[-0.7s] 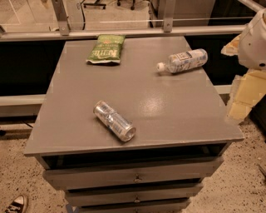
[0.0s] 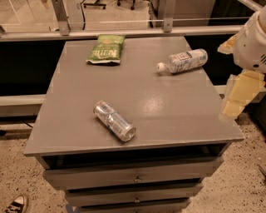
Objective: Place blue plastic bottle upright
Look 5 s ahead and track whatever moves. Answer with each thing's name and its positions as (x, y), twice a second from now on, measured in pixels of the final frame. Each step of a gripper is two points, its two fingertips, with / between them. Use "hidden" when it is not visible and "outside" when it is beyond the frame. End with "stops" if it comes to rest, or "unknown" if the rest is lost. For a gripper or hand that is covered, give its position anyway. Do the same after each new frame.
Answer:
clear plastic bottle with blue and white label: (184, 62) (184, 62) (184, 62) (184, 62) (184, 62) (184, 62) (184, 62) (184, 61) (184, 59) (176, 51) (169, 46)
robot gripper with yellow fingers: (225, 119)/(219, 50) (202, 101)/(204, 39) (188, 92)/(192, 36) (178, 88)/(181, 38) (168, 83)/(170, 40) (170, 83)/(170, 45) (172, 81)/(169, 53) (171, 77)/(168, 58) (169, 73)/(168, 57) (163, 61)/(161, 44) (155, 52)/(157, 35)

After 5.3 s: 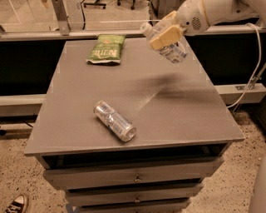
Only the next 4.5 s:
clear plastic bottle with blue and white label: (165, 43) (161, 42) (160, 45) (160, 49) (161, 51) (161, 54) stops
robot gripper with yellow fingers: (150, 45)/(153, 29) (147, 39)/(151, 27) (149, 38)/(153, 30) (152, 38)/(155, 32) (155, 39)/(158, 33) (156, 41)/(159, 36) (156, 43)/(159, 37) (159, 45)/(161, 39) (169, 50)/(170, 40) (185, 59)/(187, 36)

